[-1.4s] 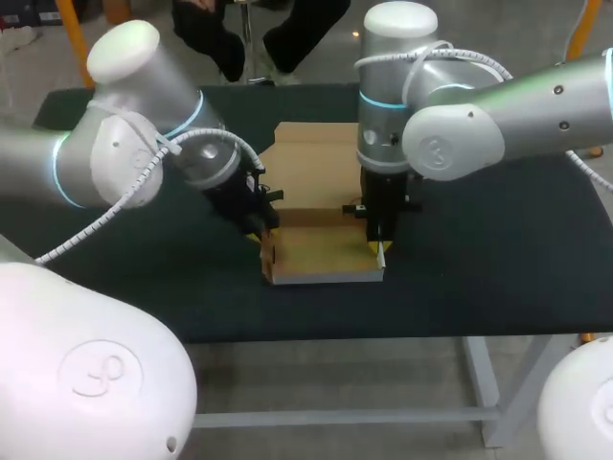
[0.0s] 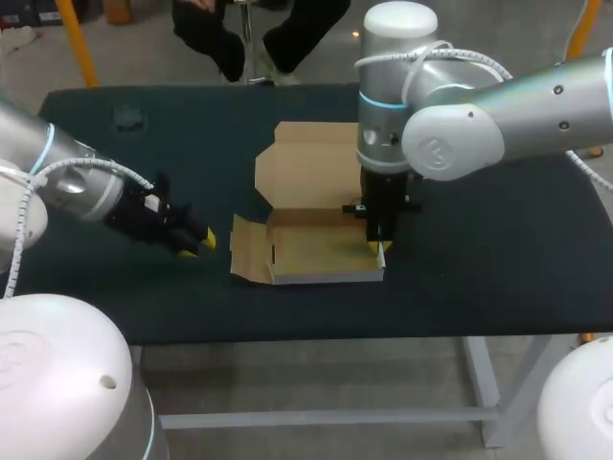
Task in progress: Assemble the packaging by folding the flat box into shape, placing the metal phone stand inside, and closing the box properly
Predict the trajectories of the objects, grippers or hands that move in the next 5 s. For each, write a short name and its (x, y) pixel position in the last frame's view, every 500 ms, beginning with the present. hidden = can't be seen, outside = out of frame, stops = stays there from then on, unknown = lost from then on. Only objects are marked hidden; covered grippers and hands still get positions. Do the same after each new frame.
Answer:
robot's left gripper: (200, 244) (203, 253) (210, 257) (222, 254) (232, 250) (243, 246) (254, 241) (258, 238) (259, 239) (266, 237) (271, 238)

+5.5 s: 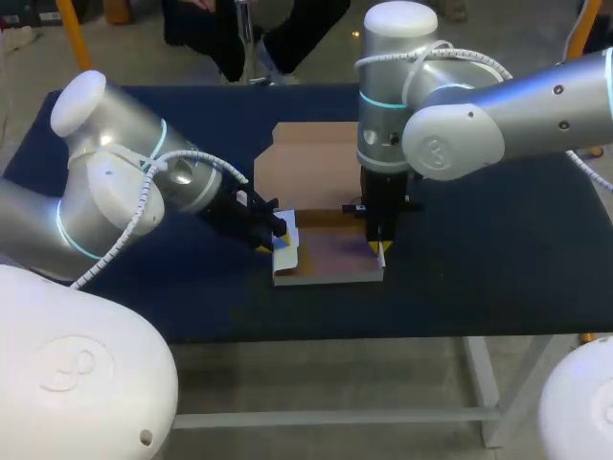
robot's right gripper: (383, 246) (383, 246) (383, 246) (383, 246) (383, 246) (382, 246) (377, 241) (381, 240) (404, 233) (418, 234) (440, 247)

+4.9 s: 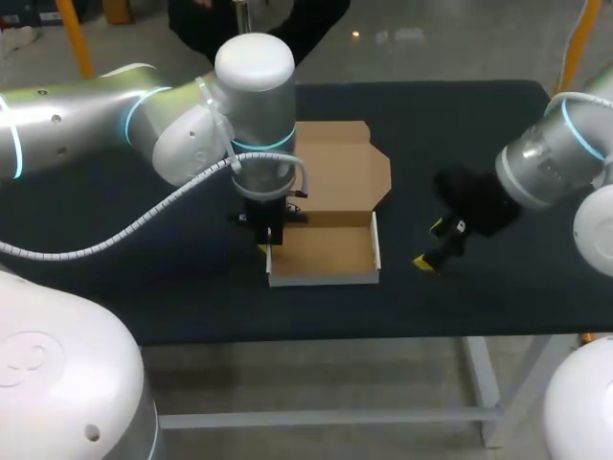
robot's left gripper: (268, 245) (260, 243) (260, 242) (264, 242) (265, 241) (267, 237) (247, 242) (210, 239) (188, 237) (173, 227) (167, 222)
robot's right gripper: (432, 245) (457, 252) (454, 255) (453, 255) (453, 256) (456, 254) (464, 252) (471, 242) (482, 244) (506, 237) (518, 232)

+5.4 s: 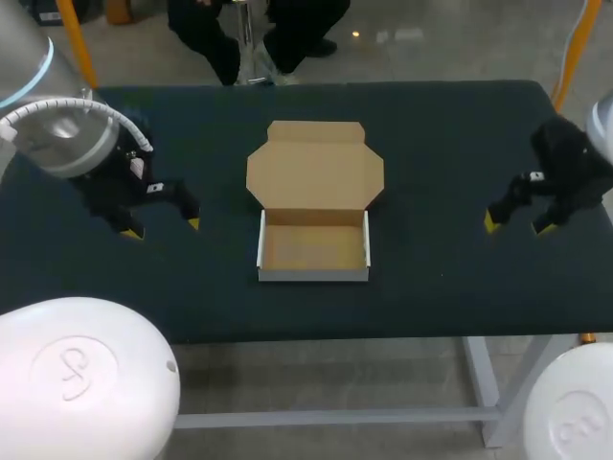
robot's left gripper: (164, 224) (162, 223) (157, 226) (147, 228) (149, 220) (150, 213) (149, 212) (151, 207) (149, 189) (144, 173) (139, 163)

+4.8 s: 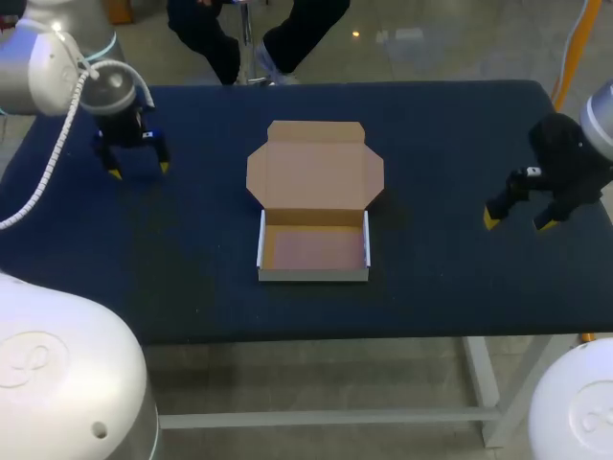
robot's left gripper: (140, 168) (138, 155) (137, 145) (134, 137) (131, 133) (129, 128) (130, 124) (129, 120) stops

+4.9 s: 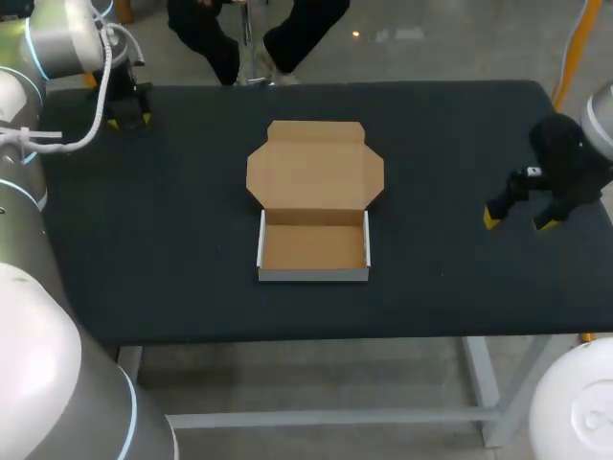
dark metal phone stand: (129, 119) (129, 124) (128, 128) (127, 136) (130, 154) (150, 171) (188, 186) (216, 203) (242, 211) (273, 231) (297, 247)
robot's left gripper: (129, 117) (129, 116) (132, 123) (127, 136) (133, 154) (155, 166) (189, 176) (217, 194) (244, 200) (275, 220) (300, 233)
robot's right gripper: (518, 221) (514, 215) (508, 225) (494, 237) stops

